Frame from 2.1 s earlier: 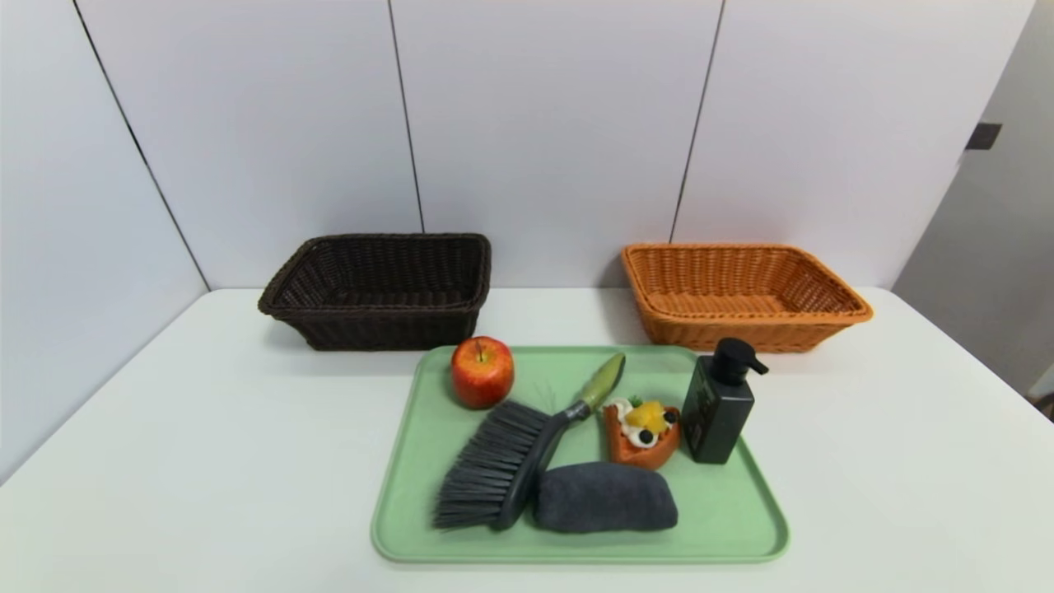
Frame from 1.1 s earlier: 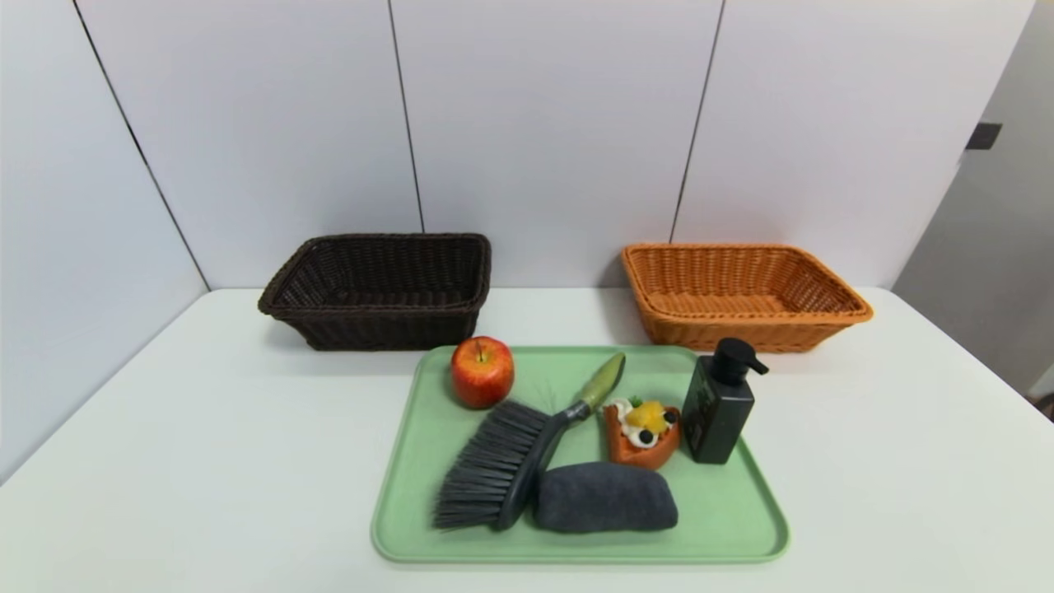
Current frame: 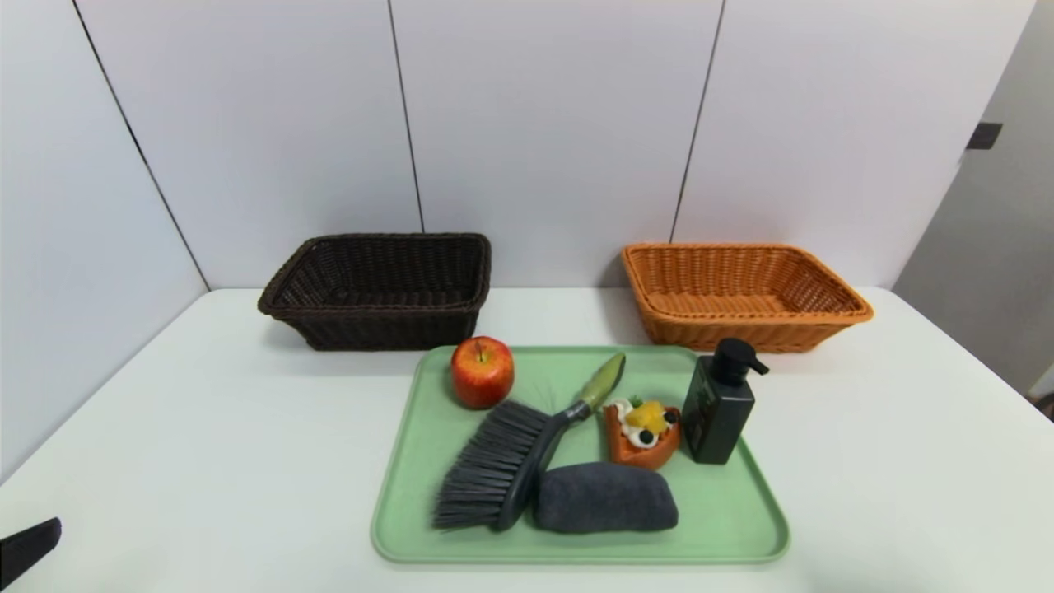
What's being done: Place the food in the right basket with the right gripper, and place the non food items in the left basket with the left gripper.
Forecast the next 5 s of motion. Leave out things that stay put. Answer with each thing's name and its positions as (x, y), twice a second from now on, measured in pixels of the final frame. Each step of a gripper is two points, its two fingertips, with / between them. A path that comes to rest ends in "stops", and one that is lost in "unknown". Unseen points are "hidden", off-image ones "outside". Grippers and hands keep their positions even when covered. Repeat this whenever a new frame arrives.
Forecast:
robot's left gripper: outside/(36, 527) outside/(91, 429) outside/(102, 422) (8, 388)/(123, 399) (90, 355)/(196, 372) (108, 352)/(212, 368) (105, 356)/(210, 371) (106, 363)/(212, 376) (120, 377)/(225, 389) (127, 384)/(231, 396) (125, 392)/(229, 403)
robot's right gripper: outside outside outside (1033, 358)/outside (1007, 354)/outside (984, 324)/outside (848, 262)/(938, 240) (647, 262)/(728, 235) (494, 319)/(570, 283) (456, 362)/(527, 320) (455, 363)/(523, 322)

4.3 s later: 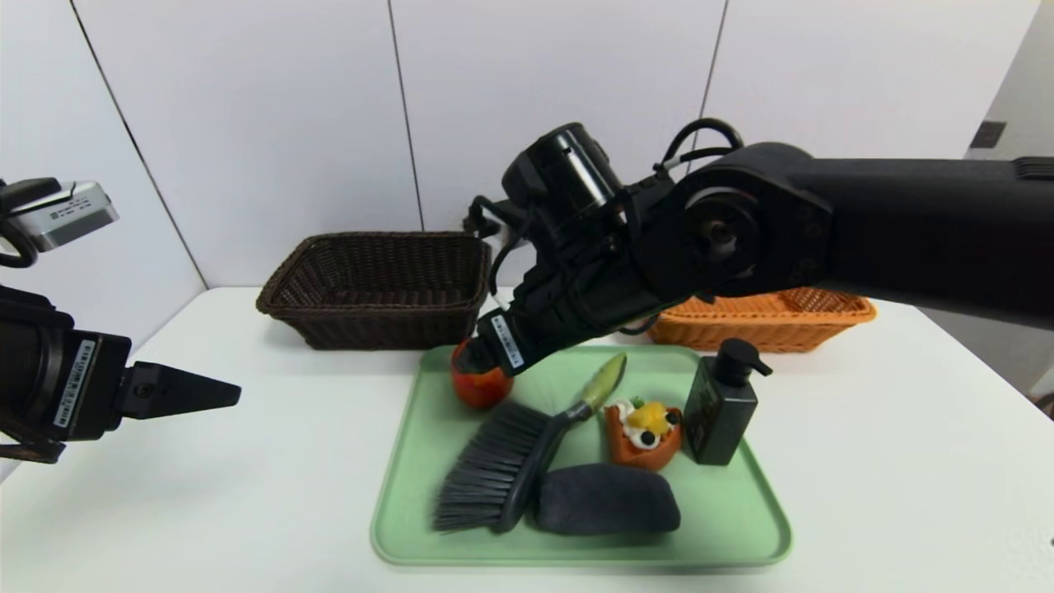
red apple: (483, 372) (483, 372) (483, 372) (483, 372) (480, 368) (487, 341) (532, 274) (611, 224) (690, 215) (691, 252) (686, 283)
robot's left gripper: (125, 380)/(229, 392) (127, 391)/(231, 402) (124, 392)/(228, 403) (124, 393)/(228, 405) (123, 393)/(227, 405) (117, 391)/(222, 403) (105, 388)/(212, 400) stops
robot's right gripper: (465, 350)/(539, 309) (458, 363)/(527, 322) (451, 363)/(518, 322) (451, 371)/(515, 330) (463, 371)/(506, 343) (467, 339)/(513, 312) (506, 268)/(561, 241) (599, 197)/(658, 178) (680, 203)/(735, 190) (672, 245)/(719, 237) (677, 272)/(720, 265)

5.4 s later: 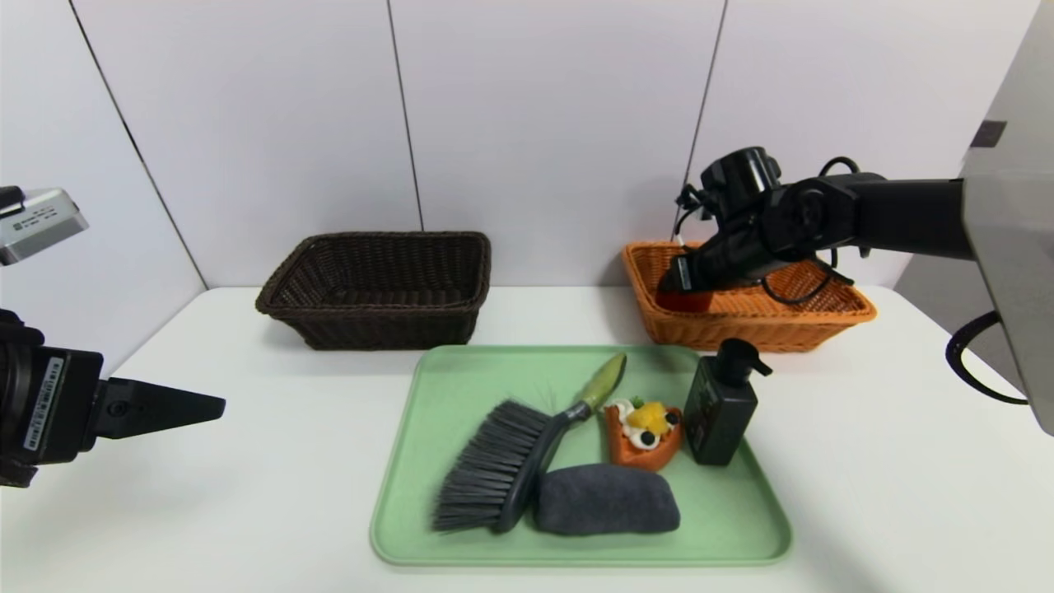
robot's left gripper: (106, 394)/(212, 404) (104, 393)/(210, 404) (103, 379)/(209, 390) (138, 331)/(238, 342) (235, 309)/(323, 327) (366, 292)/(447, 319) (479, 306)/(556, 336) (500, 330)/(570, 357) (522, 346)/(594, 378) (543, 354)/(611, 396) (549, 365)/(611, 414)
robot's right gripper: (672, 282)/(721, 275) (680, 265)/(740, 259) (730, 199)/(810, 200) (877, 189)/(991, 199) (1051, 346)/outside outside outside outside outside outside outside

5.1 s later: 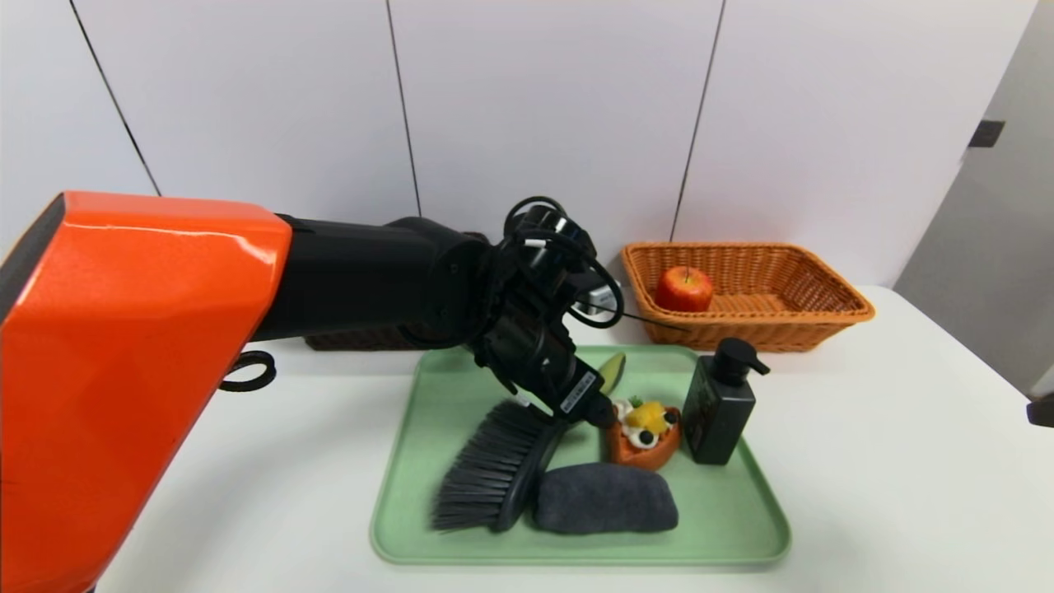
gray brush with green handle: (517, 450) (517, 450) (517, 450) (517, 450) (517, 450) (513, 445) (504, 434) (499, 424) (504, 402) (516, 357) (519, 289)
robot's left gripper: (550, 368)/(611, 417) (551, 373)/(611, 421) (551, 372)/(610, 419) (553, 371)/(612, 416) (553, 376)/(611, 420) (551, 378)/(603, 417) (567, 392)/(583, 403) (568, 391)/(580, 400) (569, 358)/(582, 366) (565, 308)/(579, 316) (549, 256)/(564, 263)

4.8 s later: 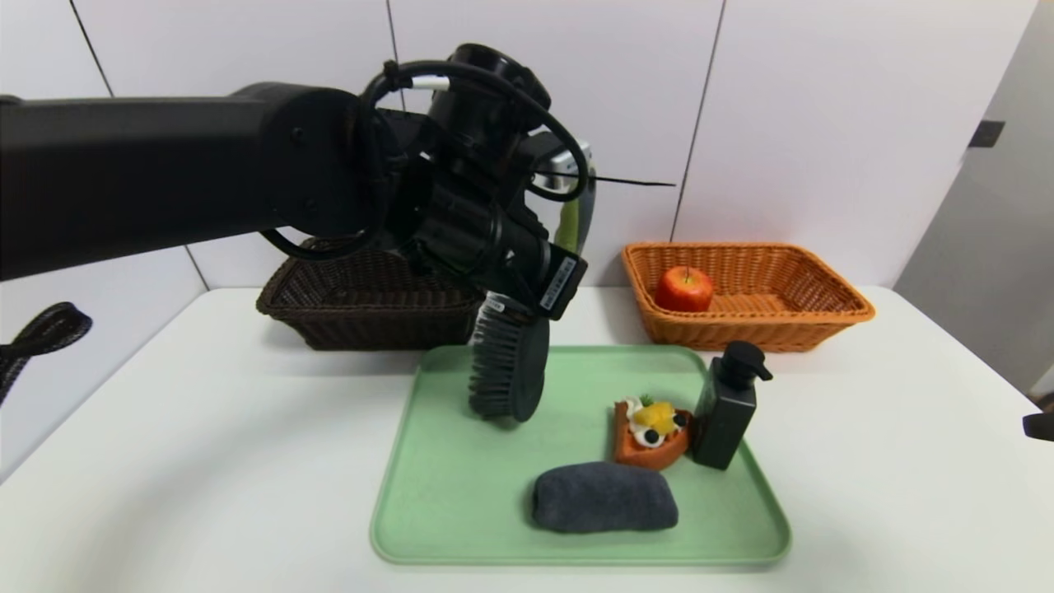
gray brush with green handle: (524, 310) (511, 256) (464, 198) (376, 148) (335, 152) (339, 181) (360, 198) (383, 211) (391, 219) stops
robot's left gripper: (556, 276)/(571, 284) (537, 221)/(553, 228) (475, 160)/(492, 167) (370, 101)/(387, 106) (336, 124)/(352, 128) (355, 157)/(369, 160) (374, 170)/(388, 173) (398, 183)/(412, 185) (404, 189)/(417, 191) (399, 193)/(412, 196) (395, 184)/(408, 184)

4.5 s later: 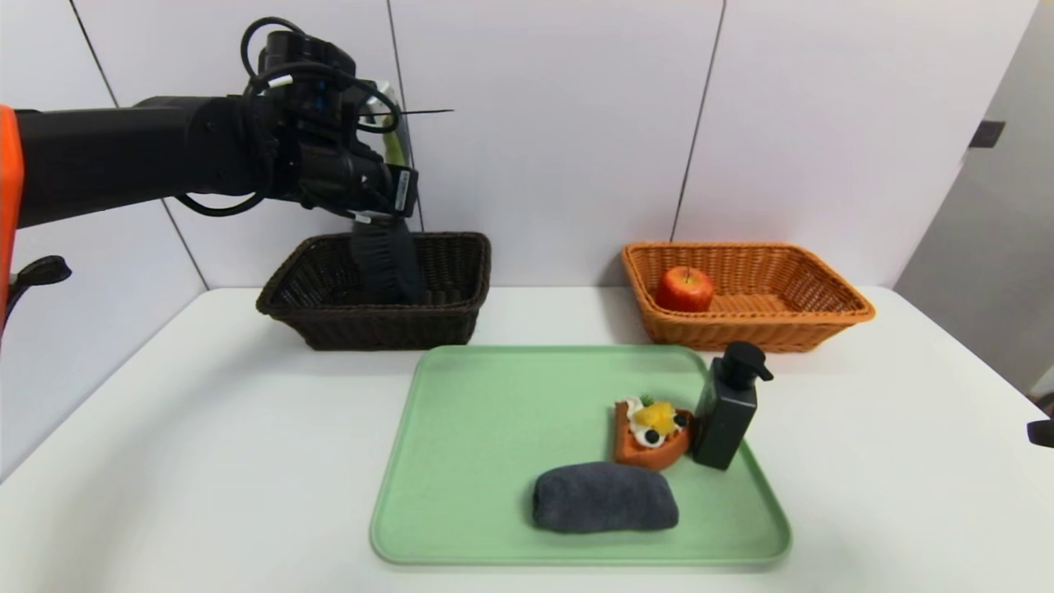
gray brush with green handle: (387, 222) (389, 225) (391, 227) (401, 232) (430, 241) stops
robot's left gripper: (399, 193)/(412, 195) (396, 186)/(409, 185) (384, 179)/(396, 178) (370, 184)/(411, 180) (357, 176)/(413, 170) (326, 166)/(394, 151) (302, 193)/(383, 177) (421, 313)/(504, 357) (524, 400)/(593, 506) (575, 438)/(640, 541) (581, 462)/(642, 558)
robot's right gripper: outside outside outside outside outside outside outside (1052, 433)/outside (1052, 436)/outside (1052, 436)/outside (1046, 443)/outside

